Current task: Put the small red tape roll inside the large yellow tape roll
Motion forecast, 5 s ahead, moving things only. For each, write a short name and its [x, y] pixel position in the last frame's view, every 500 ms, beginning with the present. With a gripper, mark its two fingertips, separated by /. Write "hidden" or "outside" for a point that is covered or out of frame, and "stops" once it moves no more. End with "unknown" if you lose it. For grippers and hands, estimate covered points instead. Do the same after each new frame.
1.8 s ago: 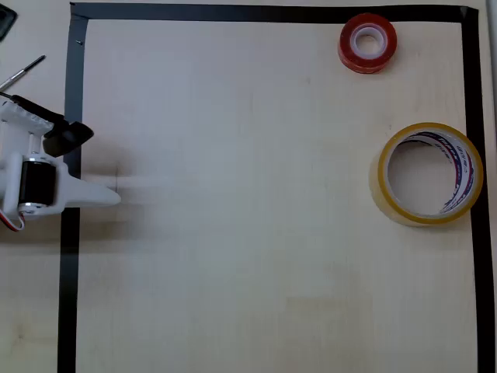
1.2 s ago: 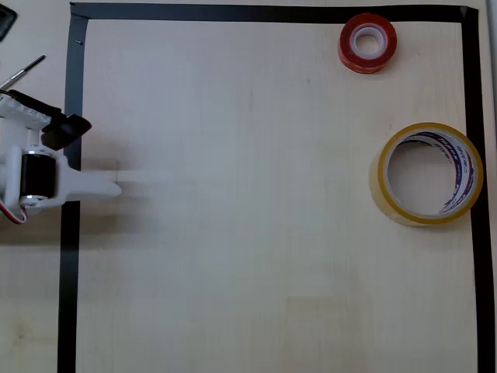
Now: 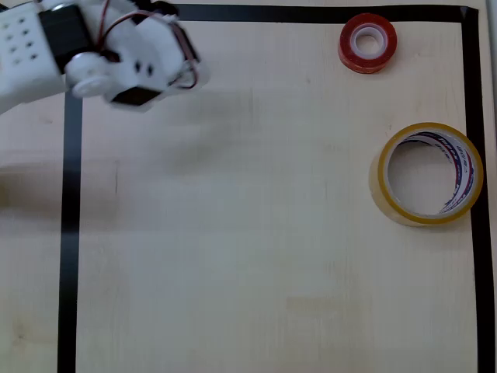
small red tape roll: [367, 44] [367, 44] [367, 44] [367, 44] [367, 44] [367, 44] [349, 62] [337, 74] [337, 67] [337, 58] [337, 58]
gripper: [202, 83]/[202, 83] [254, 76]/[254, 76] [282, 80]/[282, 80] [304, 66]/[304, 66] [356, 46]/[356, 46] [370, 62]/[370, 62] [348, 69]/[348, 69] [314, 83]/[314, 83] [291, 84]/[291, 84] [302, 12]/outside [324, 44]/[357, 2]

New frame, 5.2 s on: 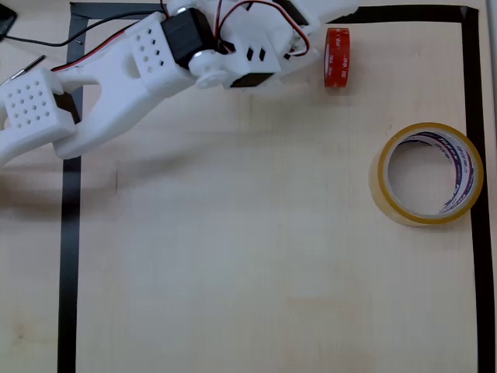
small red tape roll: [337, 58] [338, 67] [310, 90] [355, 125] [401, 159] [395, 164] [378, 166] [385, 185] [381, 176] [374, 161] [422, 152]
gripper: [325, 53]/[357, 15] [337, 67]/[356, 46] [343, 77]/[345, 75] [390, 98]/[392, 96] [458, 139]/[458, 137] [456, 146]/[458, 141] [435, 160]/[450, 145] [431, 188]/[442, 179] [396, 160]/[416, 148] [398, 160]/[405, 155] [453, 146]/[457, 140]

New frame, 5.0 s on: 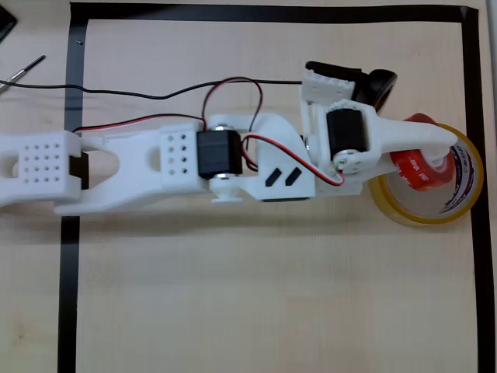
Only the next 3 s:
small red tape roll: [422, 152] [407, 175] [417, 174] stops
gripper: [453, 146]/[457, 140] [424, 166]/[435, 156] [401, 167]/[430, 149] [330, 126]/[331, 125] [174, 173]/[174, 173] [98, 191]/[98, 191] [89, 200]/[89, 200]

